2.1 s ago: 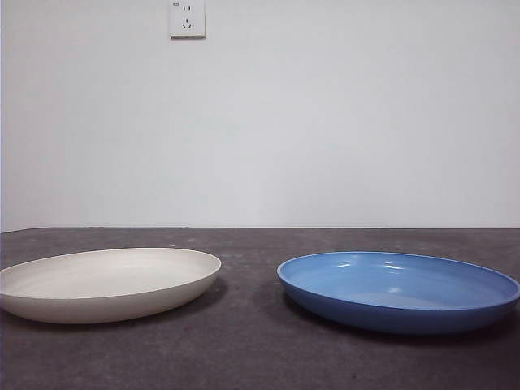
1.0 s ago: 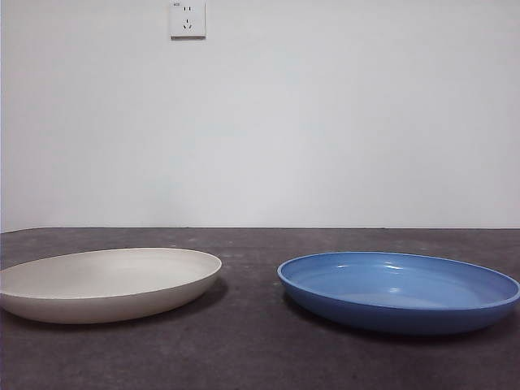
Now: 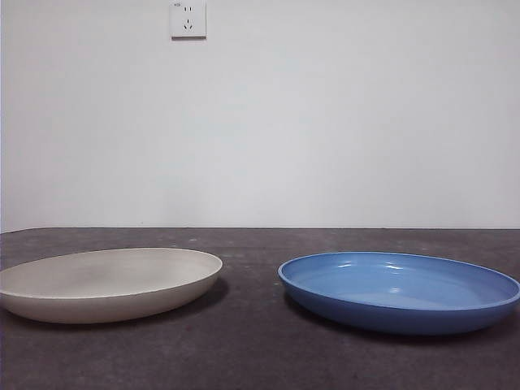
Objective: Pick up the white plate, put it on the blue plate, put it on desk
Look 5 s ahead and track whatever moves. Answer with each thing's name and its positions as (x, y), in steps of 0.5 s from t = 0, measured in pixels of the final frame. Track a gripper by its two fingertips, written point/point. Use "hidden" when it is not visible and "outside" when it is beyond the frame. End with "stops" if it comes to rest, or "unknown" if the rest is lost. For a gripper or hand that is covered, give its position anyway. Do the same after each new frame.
white plate: (109, 285) (109, 285) (109, 285) (109, 285) (109, 285) (109, 285) (109, 285) (109, 285) (109, 285) (112, 273) (139, 252)
left gripper: outside outside outside outside (0, 150)/(61, 115) (0, 236)/(67, 203) (0, 261)/(71, 227) (2, 272)/(73, 242) (19, 275)/(58, 260) (23, 282)/(30, 277) (46, 254)/(53, 249)
right gripper: outside outside (506, 20)/(518, 70) (505, 23)/(518, 72) (498, 19)/(518, 69) (496, 19)/(518, 68) (496, 19)/(518, 68) (497, 20)/(518, 69) (499, 22)/(518, 71) stops

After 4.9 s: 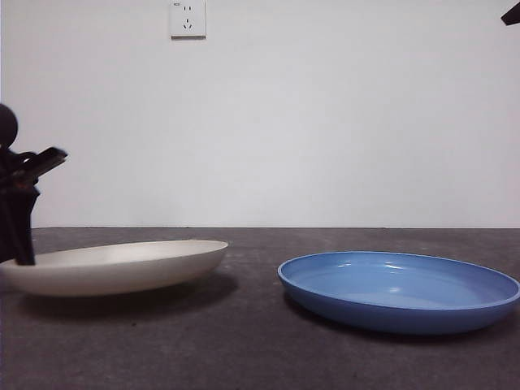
white plate: (112, 267) (206, 214) (325, 196) (390, 220) (399, 260) (399, 272) (396, 274) stops
left gripper: (21, 270)/(28, 265) (107, 214)/(116, 209) (214, 193)/(224, 190) (276, 210)/(286, 208) (286, 246)/(296, 245) (287, 258)/(297, 257) (277, 242)/(323, 223) (275, 193)/(336, 161) (267, 83)/(337, 29) outside outside

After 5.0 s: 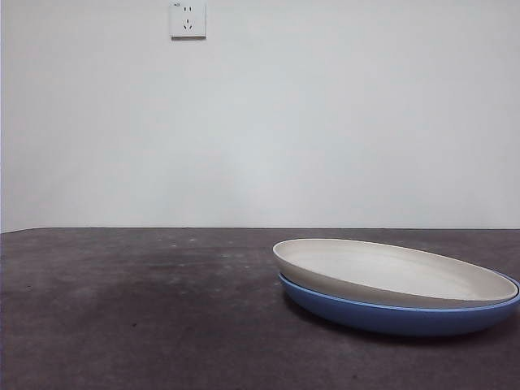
white plate: (395, 275) (395, 275) (395, 275) (395, 275) (395, 275) (395, 275) (395, 275) (394, 275) (390, 274) (366, 264) (295, 237)
blue plate: (399, 292) (399, 292) (399, 292) (399, 292) (399, 292) (399, 292) (399, 292) (399, 292) (396, 291) (372, 278) (301, 251)
right gripper: outside outside outside (453, 80)/(518, 128) (435, 142)/(509, 188) (416, 206)/(491, 248) (414, 235)/(483, 271) (427, 263)/(473, 282) (456, 281)/(466, 283) (439, 262)/(449, 265) (379, 232)/(388, 236)

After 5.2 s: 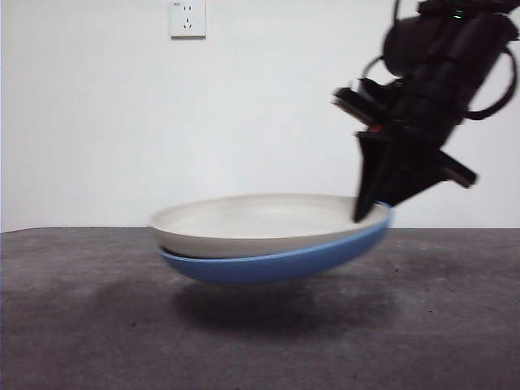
white plate: (269, 227) (225, 244) (229, 269) (234, 274) stops
blue plate: (275, 241) (232, 260) (234, 284) (238, 291) stops
right gripper: (357, 221)/(366, 225) (319, 243)/(329, 246) (320, 269)/(333, 272) (320, 258)/(355, 270) (337, 176)/(413, 208) outside outside outside outside outside outside

